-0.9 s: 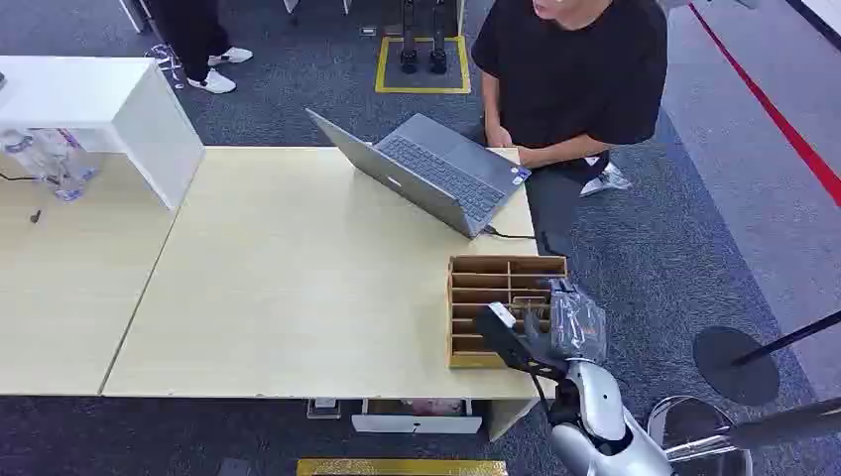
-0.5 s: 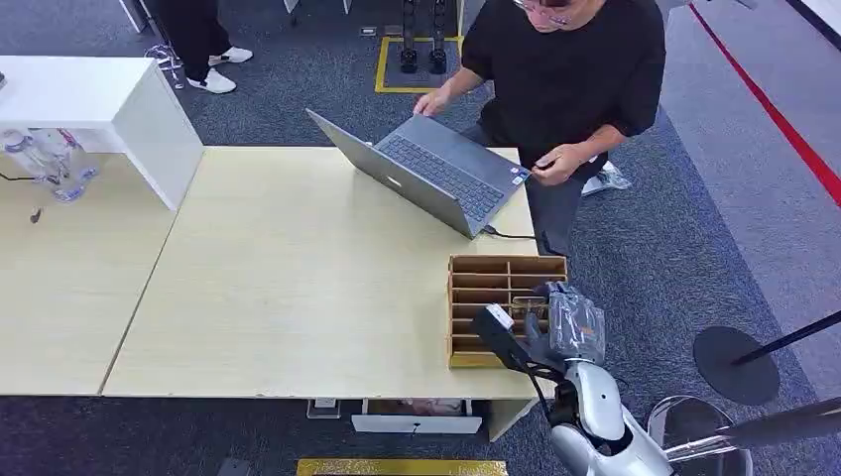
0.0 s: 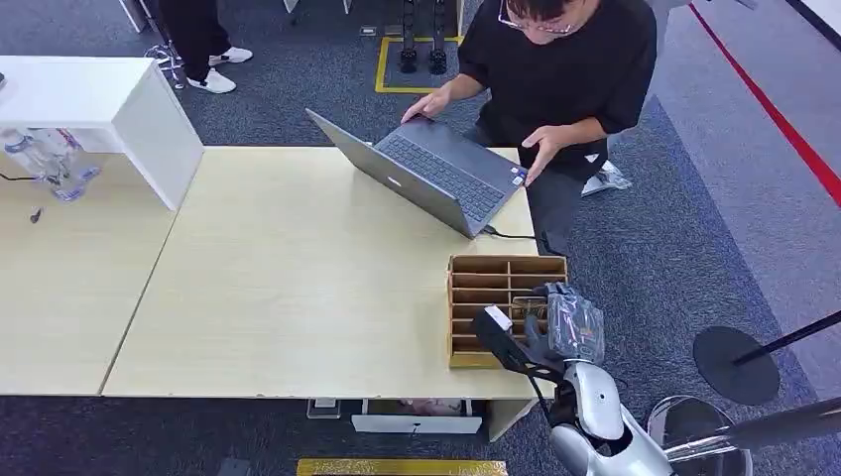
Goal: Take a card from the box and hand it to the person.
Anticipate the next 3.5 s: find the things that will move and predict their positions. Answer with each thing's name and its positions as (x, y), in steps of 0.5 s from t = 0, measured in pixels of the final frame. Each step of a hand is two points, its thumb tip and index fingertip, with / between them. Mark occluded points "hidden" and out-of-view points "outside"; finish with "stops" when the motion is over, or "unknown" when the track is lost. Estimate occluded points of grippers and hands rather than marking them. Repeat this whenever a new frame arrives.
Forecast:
thin dark card: (530, 306) (530, 306) (528, 309) (531, 310) (538, 292) (546, 273) (565, 250) (580, 230)
robot hand: (531, 316)/(534, 292) (530, 316)/(534, 293) (531, 314)/(532, 301) (531, 313)/(532, 304) (539, 297)/(540, 286) (549, 278)/(550, 266) (568, 256)/(571, 243) (581, 237)/(587, 224)
human hand on the left: (423, 114)/(402, 121) (435, 112)/(402, 122) (456, 133)/(447, 139) (448, 130)/(439, 137) (457, 126)/(446, 135) (465, 133)/(455, 141) stops
human hand on the right: (523, 145)/(526, 184) (515, 135)/(523, 183) (535, 221)/(548, 234) (544, 206)/(569, 229) (549, 214)/(572, 237) (547, 215)/(569, 240) (540, 229)/(559, 244) (586, 214)/(595, 230)

